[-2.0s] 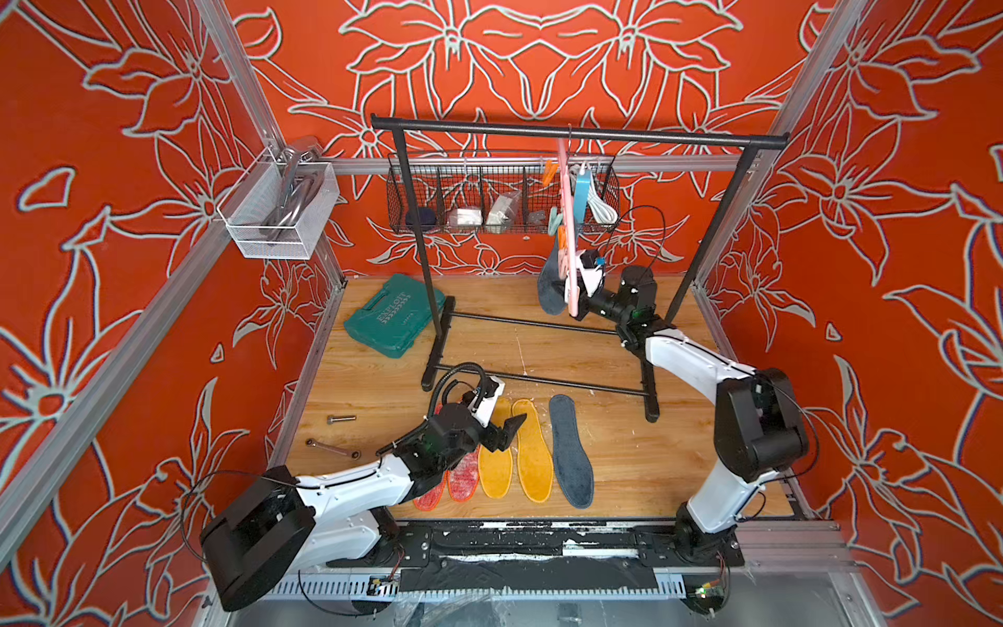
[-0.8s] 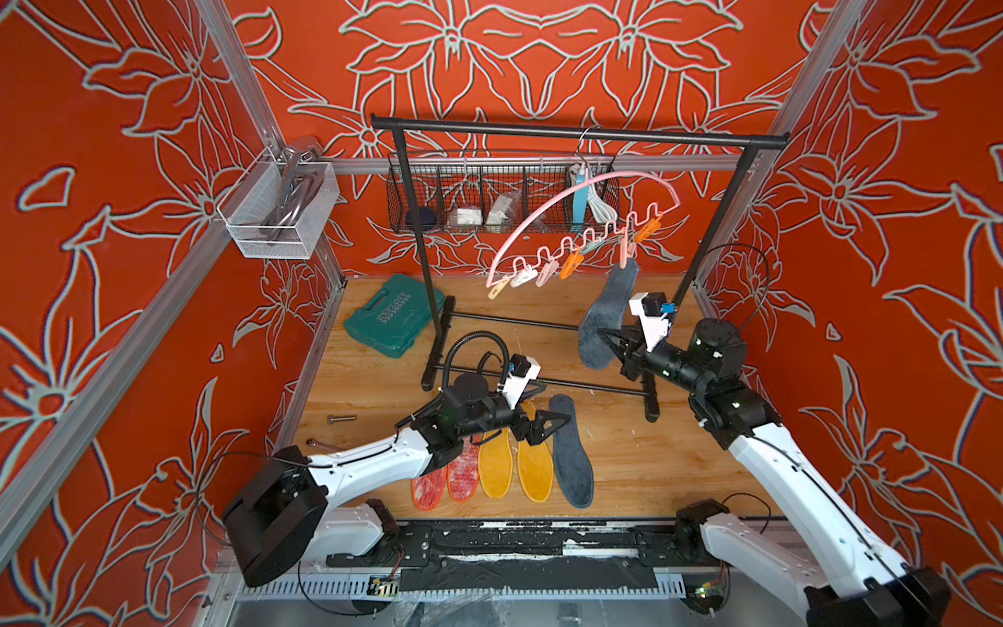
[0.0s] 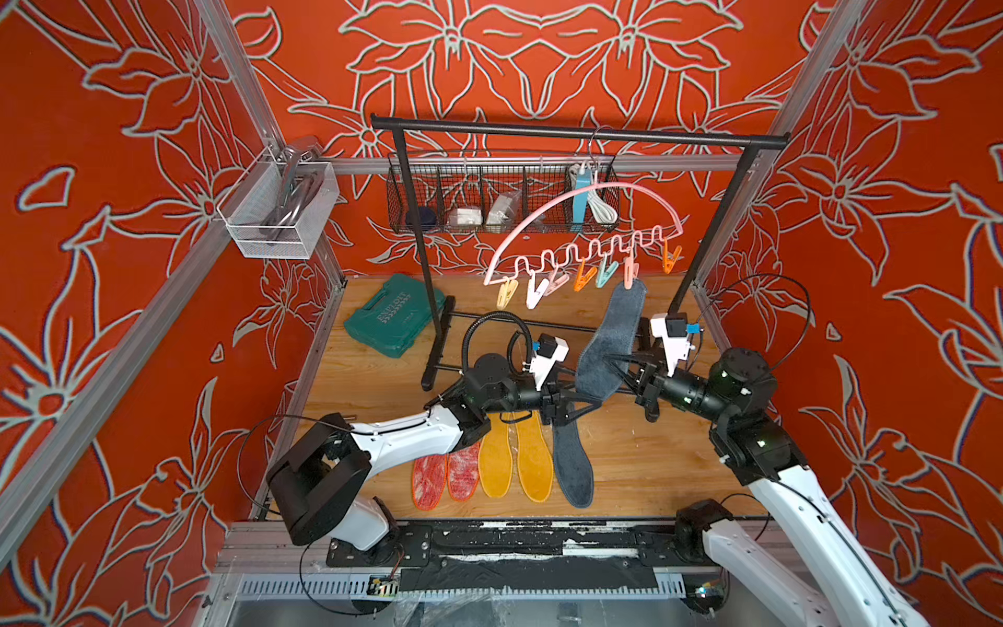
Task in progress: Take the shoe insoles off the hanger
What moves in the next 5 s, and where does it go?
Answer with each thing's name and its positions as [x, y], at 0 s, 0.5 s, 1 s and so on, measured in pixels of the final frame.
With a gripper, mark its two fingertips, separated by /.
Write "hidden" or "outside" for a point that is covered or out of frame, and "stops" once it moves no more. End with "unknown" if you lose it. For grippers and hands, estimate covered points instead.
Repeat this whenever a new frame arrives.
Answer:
dark grey insole: [610, 342] [605, 345] [603, 348] [593, 356] [593, 367] [581, 386] [569, 397] [570, 400] [570, 402] stops
pink hanger with clips: [583, 241] [570, 240] [569, 239] [561, 237] [565, 239] [581, 231] [594, 240] [593, 233] [594, 238] [589, 236] [580, 237]
robot's left gripper: [588, 380]/[598, 402] [601, 395]/[601, 397] [597, 399]/[598, 400] [587, 407]/[587, 408] [581, 417]/[581, 419] [564, 440]/[565, 442] [548, 435]/[548, 437] [546, 438]/[547, 440] [555, 445]/[556, 447] [558, 448]/[559, 449] [555, 436]/[563, 450]
robot's right gripper: [604, 357]/[604, 357] [603, 355]/[611, 349] [601, 304]/[618, 303] [595, 273]/[609, 277] [601, 268]/[606, 270] [607, 285]/[623, 288] [598, 352]/[612, 351] [589, 400]/[596, 391] [576, 406]/[582, 400] [570, 406]/[573, 405] [580, 409]/[581, 409]

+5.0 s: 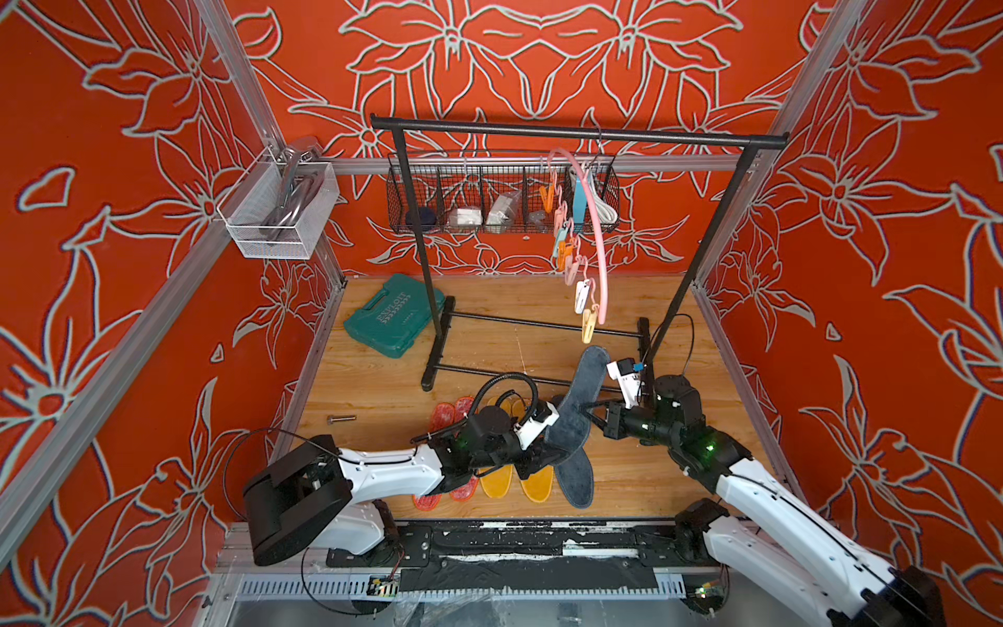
dark grey insole: [575, 408] [595, 422] [608, 444] [613, 453] stops
robot's left gripper: [555, 436]/[563, 450] [539, 418]/[552, 435] [521, 409]/[538, 425] [519, 406]/[536, 422] [518, 406]/[536, 422] [517, 407]/[535, 423] [517, 405]/[535, 422] [512, 400]/[531, 418] [509, 398]/[529, 416] [507, 398]/[528, 416] [501, 393]/[530, 419]
robot's right gripper: [580, 409]/[581, 409] [598, 424]/[598, 424] [626, 443]/[626, 443] [624, 456]/[625, 456] [615, 460]/[615, 460] [616, 451]/[621, 451] [616, 434]/[634, 433] [631, 402]/[673, 400] [640, 385]/[684, 384] [641, 376]/[681, 376] [643, 363]/[683, 364]

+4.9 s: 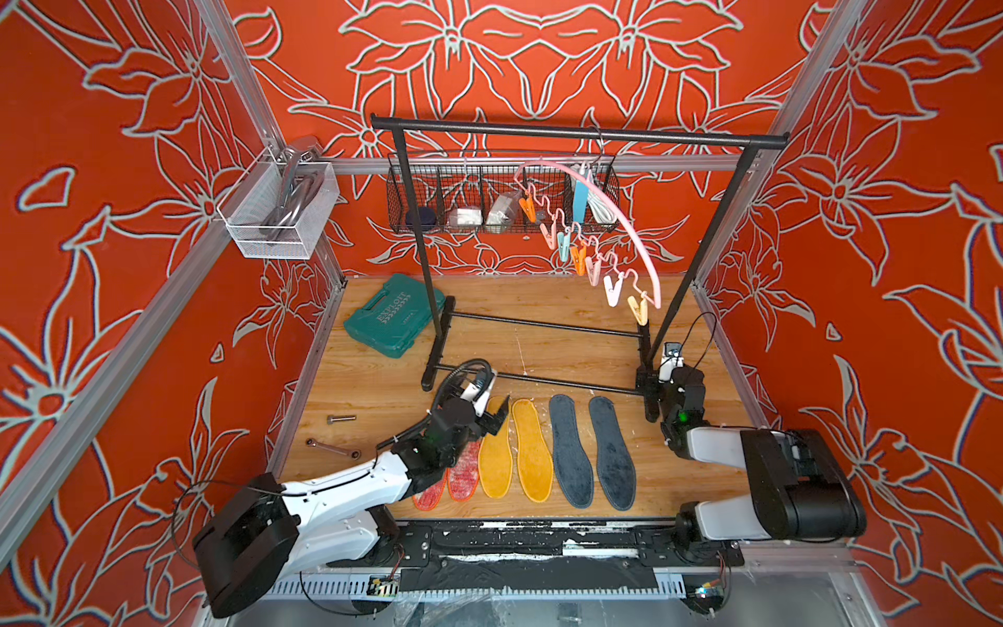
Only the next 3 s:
robot's left gripper: [506, 398]/[527, 416] [473, 377]/[510, 400] [416, 369]/[458, 375] [398, 378]/[438, 381] [407, 372]/[443, 380] [399, 375]/[435, 377] [395, 374]/[431, 374]

